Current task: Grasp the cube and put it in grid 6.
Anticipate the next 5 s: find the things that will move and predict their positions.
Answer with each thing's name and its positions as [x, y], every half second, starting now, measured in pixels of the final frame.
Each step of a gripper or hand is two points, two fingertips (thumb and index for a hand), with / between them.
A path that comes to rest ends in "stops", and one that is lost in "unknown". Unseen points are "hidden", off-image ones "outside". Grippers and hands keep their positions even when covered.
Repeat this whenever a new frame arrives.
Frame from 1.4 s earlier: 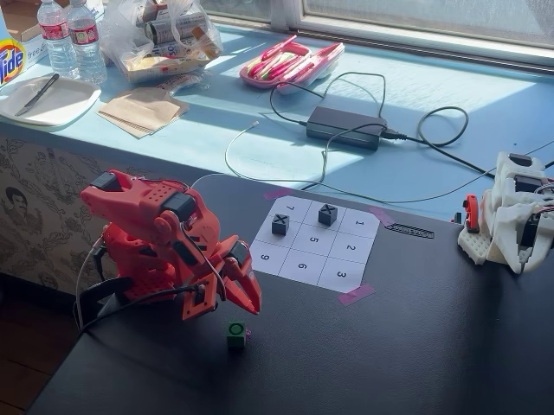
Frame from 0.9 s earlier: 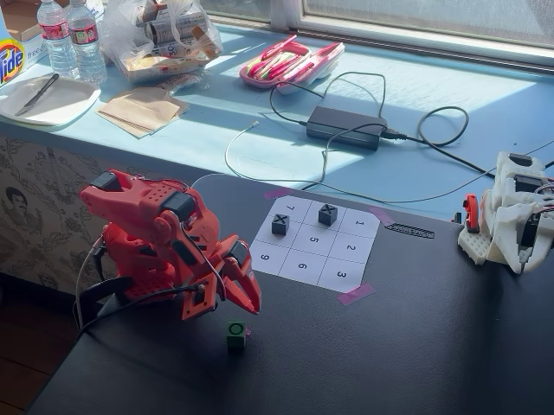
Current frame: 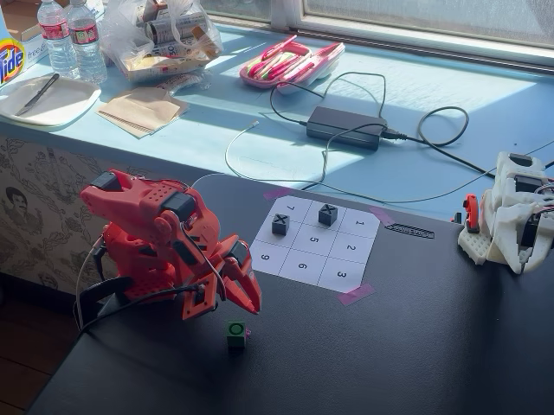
green cube with O mark: [236, 335] [236, 335] [236, 335] [236, 335] [236, 335] [232, 335] [235, 329] [259, 307] [287, 285] [305, 268] [313, 257]
left red gripper: [259, 313]/[255, 313] [259, 311]/[255, 312] [260, 310]/[255, 311] [255, 291]/[239, 294] [247, 312]/[220, 315] [243, 329]/[217, 333] [246, 329]/[223, 333] [269, 304]/[249, 311] [295, 279]/[278, 289] [312, 261]/[296, 272] [328, 246]/[303, 262]

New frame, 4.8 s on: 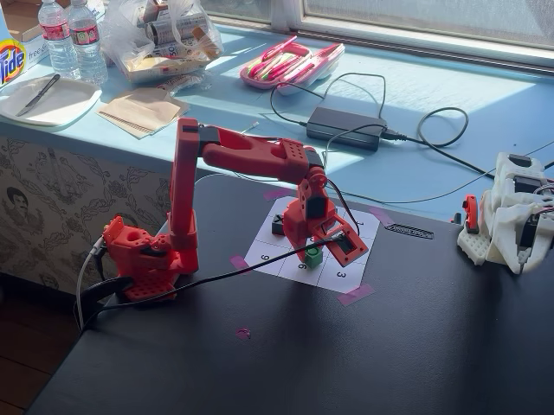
left red gripper: [321, 250]/[303, 262] [338, 241]/[304, 262] [347, 239]/[308, 268] [282, 293]/[269, 297] [268, 310]/[257, 314] [277, 305]/[265, 311] stops
human hand: outside outside outside outside outside outside [24, 328]/[34, 322] [141, 150]/[146, 140] outside outside outside

